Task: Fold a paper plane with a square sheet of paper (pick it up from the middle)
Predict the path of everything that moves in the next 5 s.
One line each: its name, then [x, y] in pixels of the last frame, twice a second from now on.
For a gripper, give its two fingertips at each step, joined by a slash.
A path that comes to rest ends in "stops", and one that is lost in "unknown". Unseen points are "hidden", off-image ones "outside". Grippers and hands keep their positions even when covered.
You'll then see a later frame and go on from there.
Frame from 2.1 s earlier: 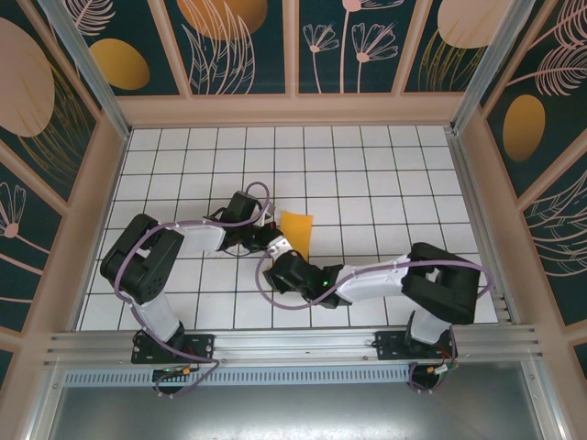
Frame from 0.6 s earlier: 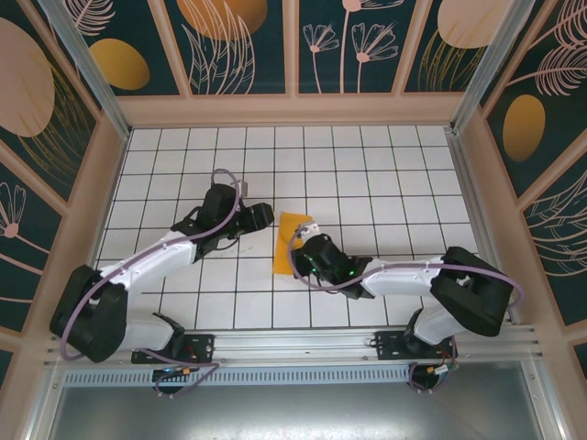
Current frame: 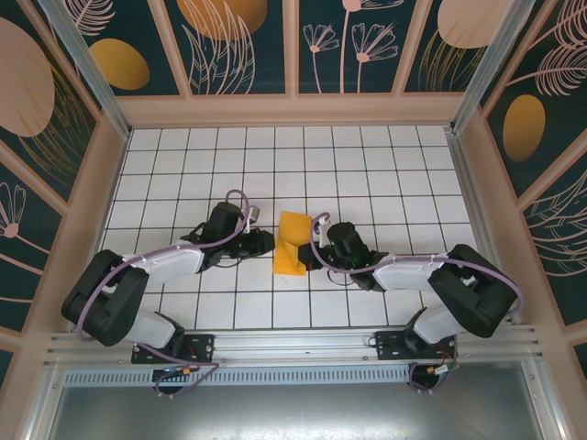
robot's left gripper: [272, 246]/[276, 244] [279, 256]/[282, 255] [282, 261]/[285, 260] [277, 263]/[279, 262] [274, 259]/[277, 259] stops

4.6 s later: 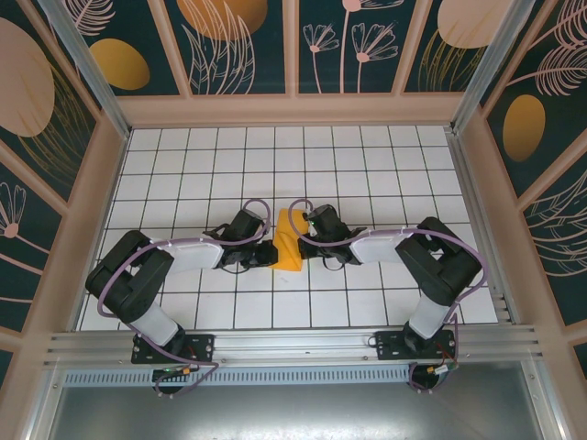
robot's left gripper: [273, 259]/[276, 258] [273, 259]/[276, 258] [273, 259]/[276, 258] [273, 259]/[276, 258] [273, 259]/[276, 258] [274, 259]/[276, 258] [271, 237]/[276, 236] [287, 231]/[288, 230] [289, 236]/[289, 236] [287, 244]/[288, 243] [287, 244]/[288, 244]
robot's right gripper: [301, 244]/[302, 244] [301, 243]/[301, 243] [301, 243]/[301, 243] [299, 241]/[300, 241] [301, 243]/[301, 243] [300, 243]/[301, 243] [300, 243]/[301, 243] [300, 243]/[301, 243] [300, 243]/[300, 243] [300, 243]/[300, 243] [299, 233]/[306, 233]

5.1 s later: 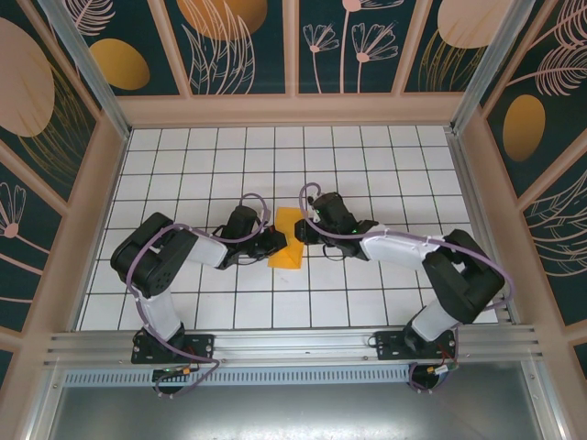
robot's right gripper: [298, 230]/[304, 229] [285, 254]/[286, 254] [288, 256]/[288, 256] [290, 257]/[291, 257] [291, 258]/[292, 258] [296, 262]/[297, 262] [303, 266]/[304, 266] [290, 254]/[291, 254] [297, 264]/[297, 264] [304, 269]/[305, 269] [294, 258]/[294, 259]

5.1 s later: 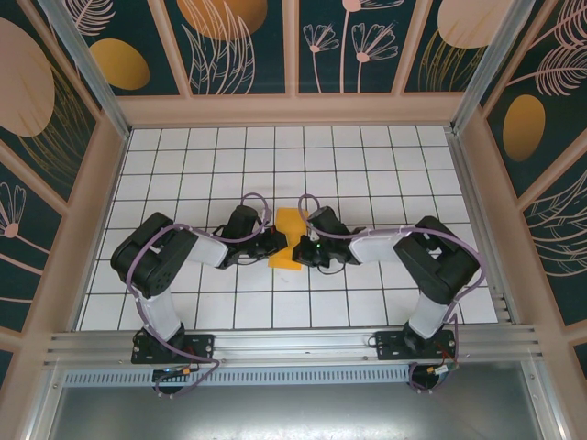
robot's left gripper: [287, 244]/[288, 244] [288, 244]/[288, 244] [288, 244]/[288, 244] [288, 244]/[288, 243] [283, 239]/[284, 239] [278, 236]/[279, 235] [266, 226]/[267, 225] [284, 232]/[285, 232] [285, 245]/[286, 244] [280, 240]/[281, 240] [271, 232]/[272, 231]
robot's right gripper: [294, 259]/[295, 259] [305, 269]/[305, 269] [293, 258]/[293, 258] stops

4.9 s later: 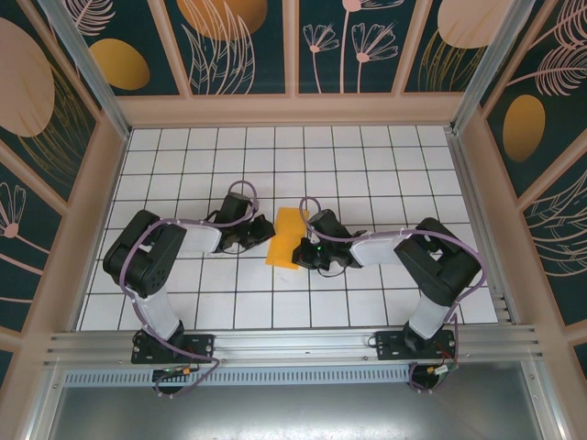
orange paper sheet: [288, 238] [288, 238] [288, 238] [288, 237] [288, 237] [288, 237] [288, 237] [288, 237] [287, 237] [286, 236] [299, 220]
robot's left gripper: [272, 233]/[274, 233] [269, 222]/[271, 222] [279, 236]/[280, 236] [279, 236]/[279, 236] [278, 236]/[279, 236] [278, 236]/[279, 236] [278, 236]/[279, 236] [278, 236]/[279, 236] [278, 236]/[278, 236] [277, 236]/[278, 236] [270, 217]/[274, 215]
robot's right gripper: [294, 261]/[294, 261] [294, 261]/[294, 261] [294, 261]/[294, 261] [282, 245]/[282, 245] [282, 250]/[283, 250] [288, 257]/[288, 257] [300, 267]/[300, 268] [298, 242]/[307, 248] [296, 242]/[302, 247] [292, 238]/[297, 242] [294, 241]/[295, 241]

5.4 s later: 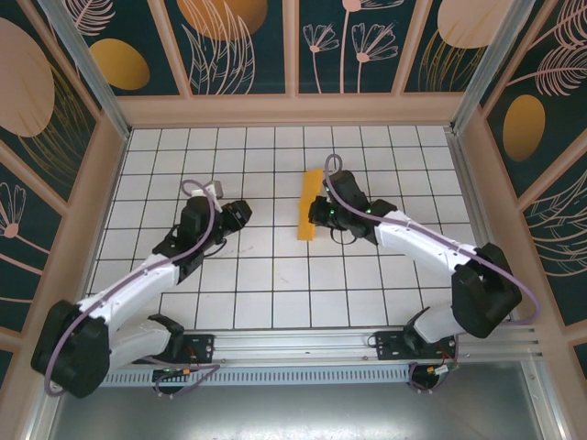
orange paper sheet: [311, 204] [337, 220] [308, 232] [306, 233] [306, 236] [305, 238] stops
robot's left gripper: [243, 208]/[249, 205] [203, 211]/[211, 205] [196, 214]/[204, 208] [224, 220]/[234, 215] [248, 220]/[258, 215] [275, 215]/[281, 212] [294, 217]/[298, 215] [292, 218]/[297, 216] [291, 214]/[297, 213] [291, 211]/[297, 210] [292, 219]/[298, 218]
robot's right gripper: [312, 212]/[314, 213] [335, 224]/[336, 224] [284, 236]/[299, 235] [305, 240]/[307, 241] [294, 250]/[296, 251] [291, 251]/[293, 253] [304, 241]/[306, 243] [294, 255]/[296, 257] [298, 242]/[301, 246] [313, 241]/[318, 246] [317, 243]/[323, 249]

